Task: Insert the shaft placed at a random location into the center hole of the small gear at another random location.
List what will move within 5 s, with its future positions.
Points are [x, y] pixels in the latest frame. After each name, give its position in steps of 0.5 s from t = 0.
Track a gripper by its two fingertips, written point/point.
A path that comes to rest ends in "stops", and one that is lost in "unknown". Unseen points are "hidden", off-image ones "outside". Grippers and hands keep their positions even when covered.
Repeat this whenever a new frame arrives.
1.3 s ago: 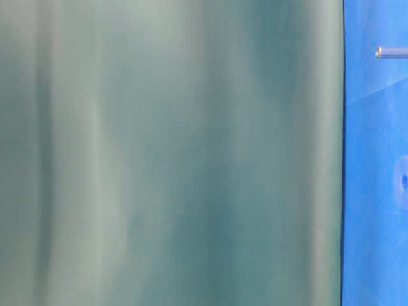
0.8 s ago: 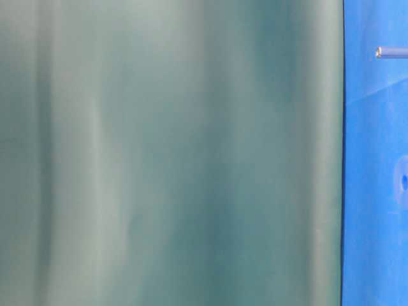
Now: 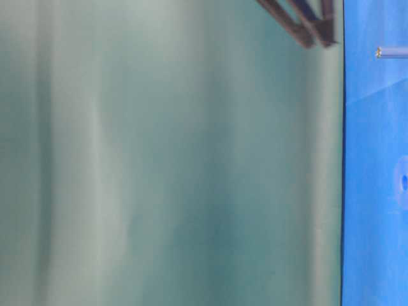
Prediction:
metal shaft: [395, 52] [395, 52] [395, 52] [365, 49] [323, 50] [331, 89] [337, 159] [347, 187] [361, 187] [362, 187] [329, 182]
black robot gripper: [330, 44]/[309, 45] [351, 52]/[338, 51] [372, 60]/[367, 57] [347, 60]/[345, 57] [299, 61]/[298, 59] [307, 101]/[306, 98] [313, 170]/[311, 166] [323, 200]/[321, 196] [336, 201]/[334, 197] [335, 200]/[333, 196] [304, 193]/[303, 189]

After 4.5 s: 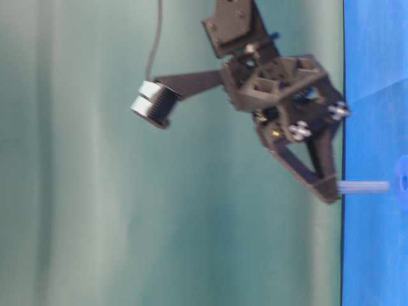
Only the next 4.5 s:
metal shaft: [359, 187] [329, 182] [379, 183] [393, 183] [402, 184] stops
black robot gripper: [332, 200]/[330, 196] [304, 193]/[303, 189] [356, 197]/[354, 194] [382, 195]/[379, 192] [398, 195]/[395, 191] [400, 196]/[396, 192] [379, 198]/[374, 192] [325, 197]/[319, 185] [279, 164]/[273, 150] [280, 135]/[268, 131]

